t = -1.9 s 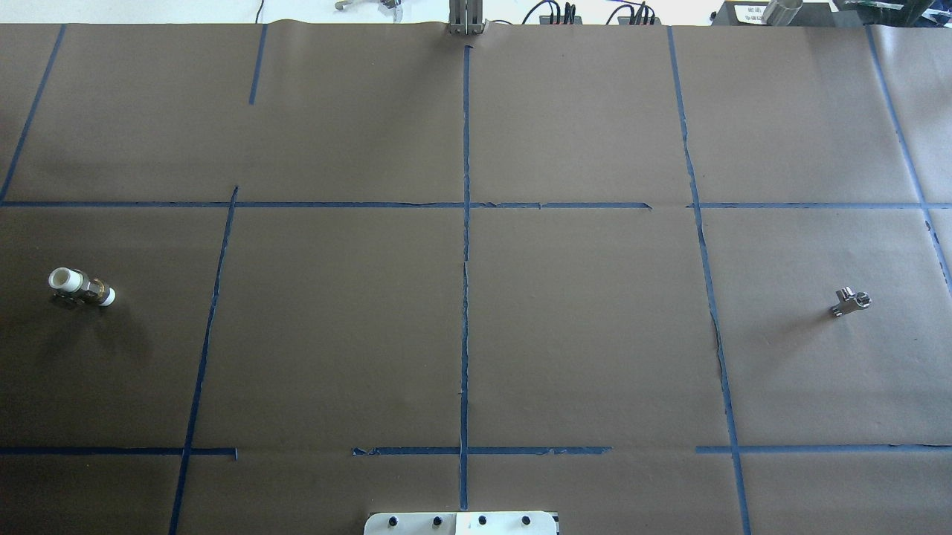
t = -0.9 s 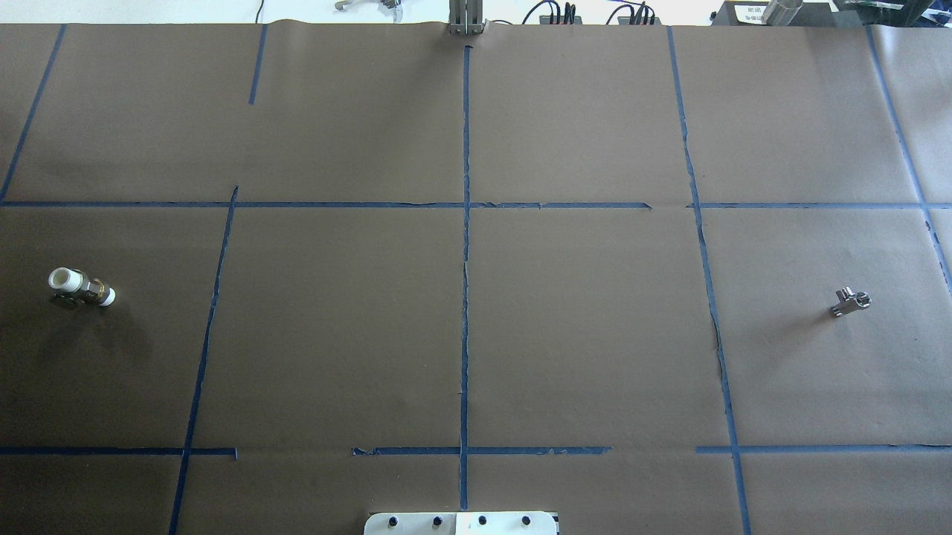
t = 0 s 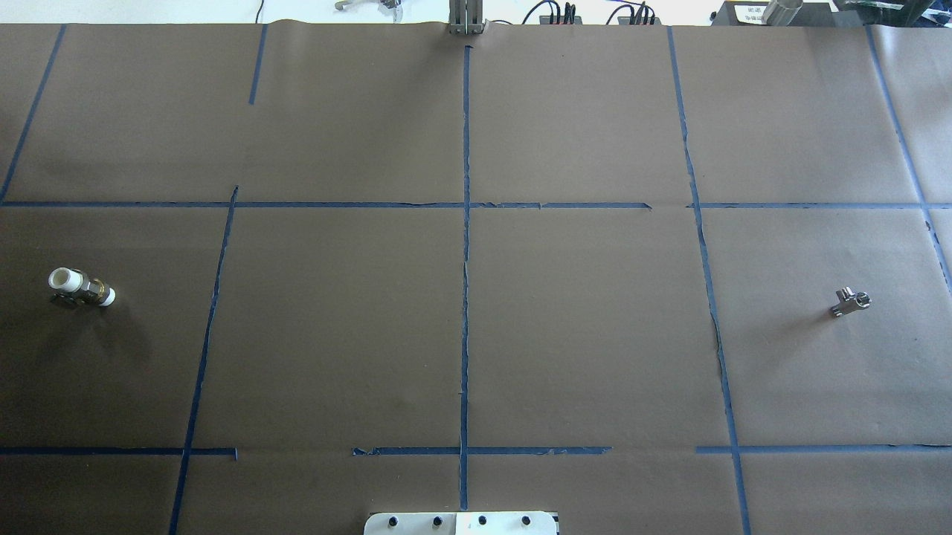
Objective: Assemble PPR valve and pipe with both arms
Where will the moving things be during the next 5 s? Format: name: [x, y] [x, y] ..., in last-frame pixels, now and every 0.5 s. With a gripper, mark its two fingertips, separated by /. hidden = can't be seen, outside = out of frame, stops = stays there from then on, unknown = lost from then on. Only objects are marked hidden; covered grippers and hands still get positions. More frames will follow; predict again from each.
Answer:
white and brass PPR valve: [82, 288] [82, 288] [82, 288] [82, 288] [82, 288] [82, 288] [82, 288] [82, 288] [84, 288] [129, 277] [274, 280]
robot's left gripper: outside outside/[6, 234] [20, 245]/[71, 263] [41, 255]/[91, 275] [43, 262]/[91, 282] [51, 270]/[94, 288] [55, 271]/[95, 289] [64, 275]/[93, 288] [68, 277]/[92, 287] [104, 260]/[129, 268] [258, 271]/[283, 275]

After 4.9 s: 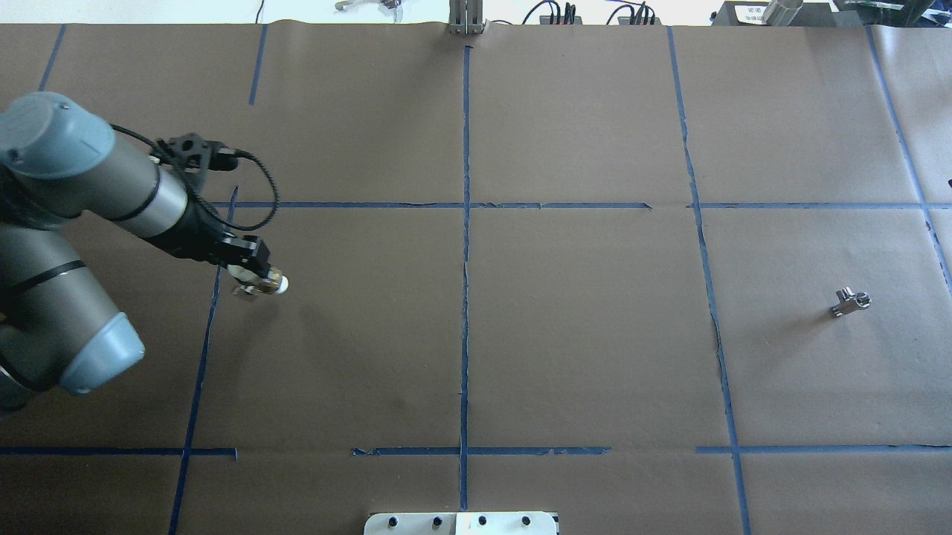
white and brass PPR valve: [259, 278] [381, 291] [438, 274] [465, 269] stops
robot's left gripper: [238, 267]/[263, 271] [364, 280]/[393, 282] [433, 264]/[461, 264] [456, 263]/[484, 264] [454, 266]/[482, 267] [451, 268]/[479, 268] [442, 267]/[486, 268] [439, 259]/[498, 260] [394, 234]/[457, 232] [379, 229]/[442, 227] [374, 231]/[436, 228]
robot's right gripper: [949, 189]/outside [949, 191]/outside [950, 192]/outside [951, 193]/outside [951, 193]/outside [951, 192]/outside [951, 192]/outside [942, 190]/outside [867, 247]/[916, 245] [828, 296]/[877, 295] [819, 306]/[867, 303]

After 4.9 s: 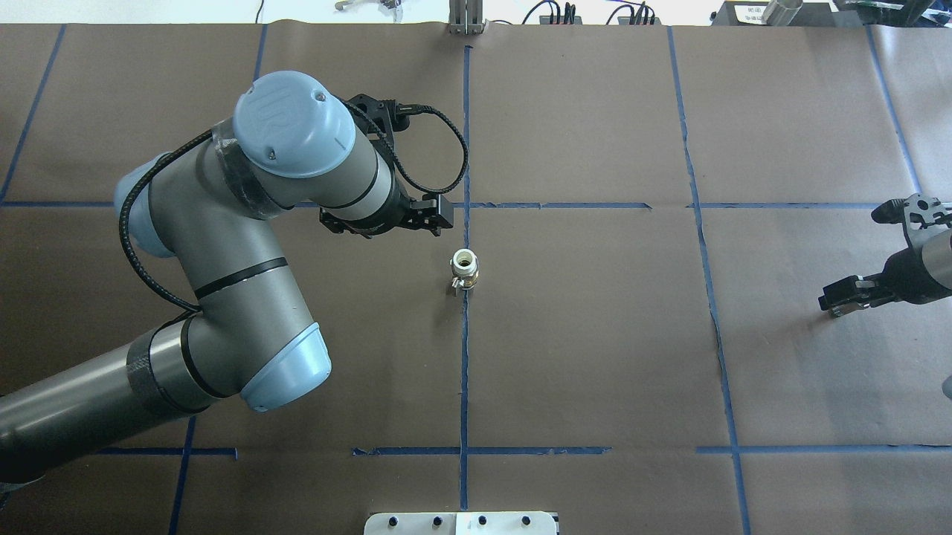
small metal pipe fitting: [849, 302] [849, 302] [809, 275] [689, 244] [550, 235] [485, 246] [468, 253] stops
robot's left gripper: [374, 231]/[436, 229] [372, 228]/[434, 226] [366, 225]/[429, 222] [321, 241]/[384, 238] [287, 262]/[348, 261] [281, 277]/[342, 275] stops
robot's right gripper: [819, 305]/[868, 302] [830, 310]/[851, 308] [807, 293]/[823, 293] [685, 242]/[702, 247] [530, 237]/[548, 245] [471, 250]/[488, 258] [461, 255]/[478, 263] stops

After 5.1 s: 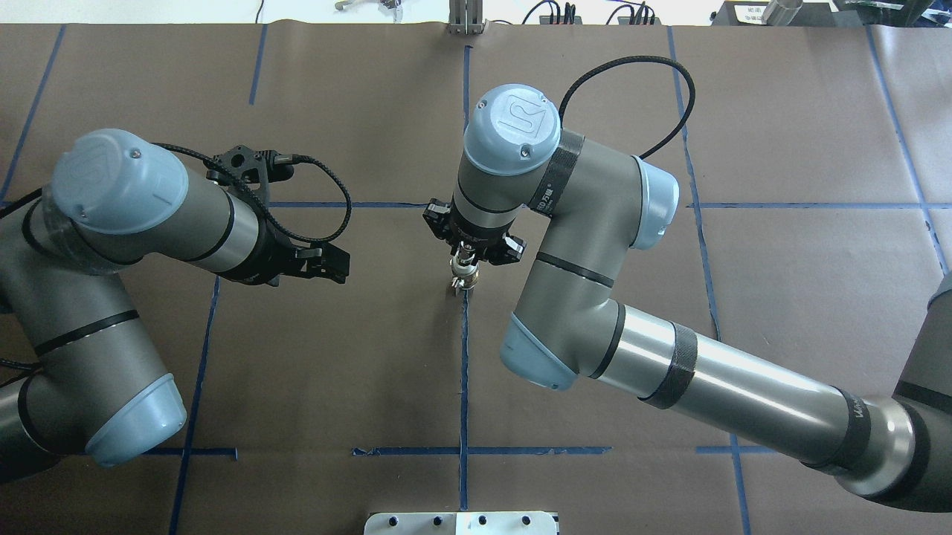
robot's left gripper: [282, 278]/[342, 276] [282, 278]/[342, 276] [282, 278]/[342, 276] [282, 278]/[342, 275] [282, 278]/[342, 275] [273, 272]/[334, 269] [206, 272]/[268, 269] [96, 254]/[158, 262] outside/[16, 237] outside outside
robot's right gripper: [455, 254]/[473, 262] [457, 254]/[474, 262] [456, 256]/[473, 264] [451, 254]/[479, 267] [444, 246]/[483, 264] [488, 231]/[546, 260] [642, 239]/[703, 262] [810, 212]/[874, 219] outside outside outside

